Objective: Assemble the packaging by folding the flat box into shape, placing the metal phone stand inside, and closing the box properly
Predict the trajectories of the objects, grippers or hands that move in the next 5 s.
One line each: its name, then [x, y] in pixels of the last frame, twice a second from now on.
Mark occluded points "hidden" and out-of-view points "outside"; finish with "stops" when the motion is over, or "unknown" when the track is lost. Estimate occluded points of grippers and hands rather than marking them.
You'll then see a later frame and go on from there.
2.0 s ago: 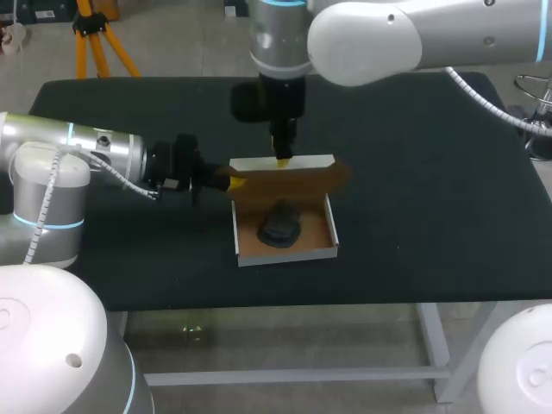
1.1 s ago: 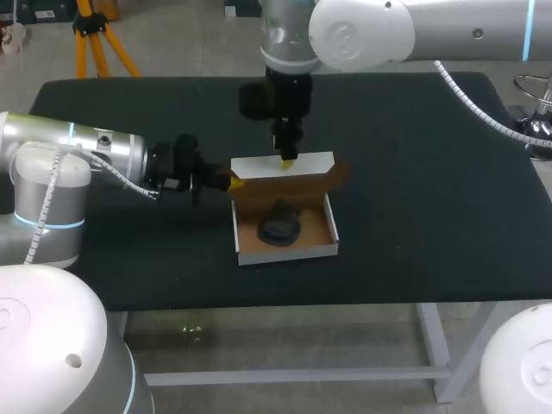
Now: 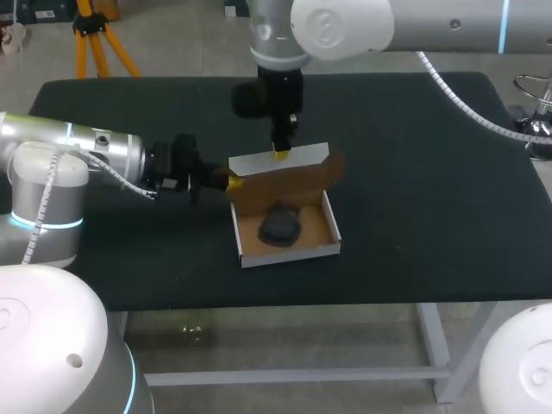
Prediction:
white cardboard box: [285, 206] [285, 208] [285, 208] [284, 209] [284, 213] [284, 216] [284, 219] [284, 222] [284, 225] stops
robot's left gripper: [236, 178] [238, 178] [238, 178] [238, 177] [238, 184] [239, 187] [237, 190] [239, 196] [239, 200] [239, 205] [240, 208]
robot's right gripper: [280, 152] [280, 139] [299, 120] [303, 124] [317, 129] [315, 130] [320, 140] [328, 148] [326, 163] [331, 176] [333, 190]

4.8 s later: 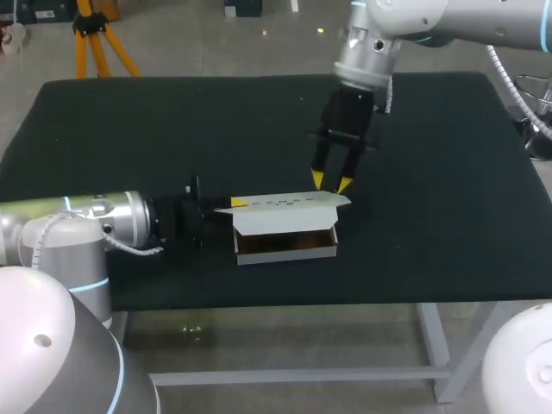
robot's left gripper: [239, 207] [242, 210] [241, 212] [241, 215] [240, 216] [234, 213] [220, 218] [195, 209] [185, 198] [202, 184] [205, 170]
robot's right gripper: [332, 186] [334, 194] [337, 201] [337, 205] [339, 209] [340, 209] [340, 208] [339, 207] [339, 208] stops

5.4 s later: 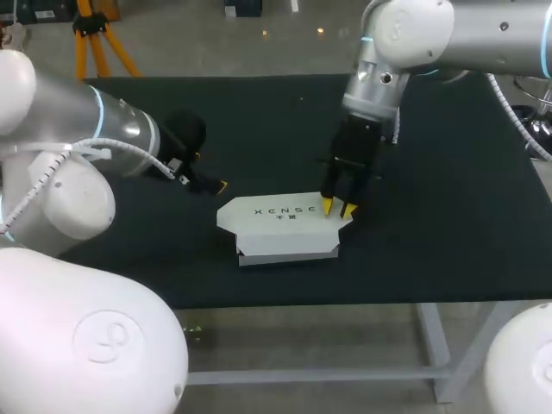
robot's left gripper: [205, 170] [205, 164] [205, 163] [211, 164] [213, 163] [227, 185] [227, 200] [231, 207] [231, 209] stops

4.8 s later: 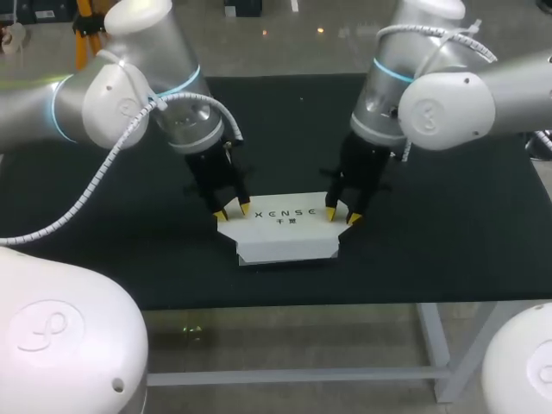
robot's left gripper: [233, 211] [233, 211] [233, 211] [236, 216] [235, 221] [234, 223] [235, 224] stops
robot's right gripper: [344, 217] [344, 217] [344, 217] [343, 221] [345, 223] [343, 223] [342, 223] [343, 224] [339, 224] [337, 224] [334, 223]

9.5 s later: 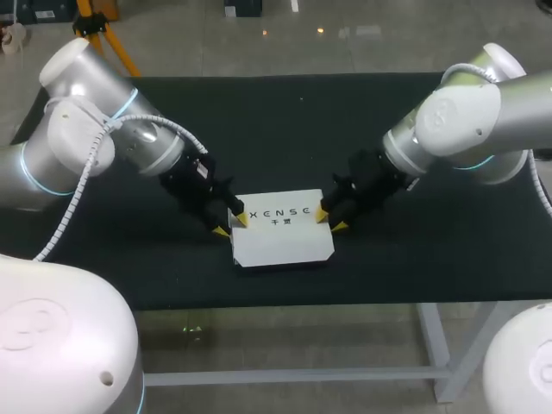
robot's left gripper: [234, 224] [234, 223] [234, 222] [233, 220] [232, 218] [233, 215] [233, 212] [233, 212] [232, 210] [232, 208] [232, 206]
robot's right gripper: [329, 222] [329, 220] [329, 218] [329, 216] [328, 214] [328, 212] [328, 209] [328, 206] [327, 203] [327, 201] [326, 198]

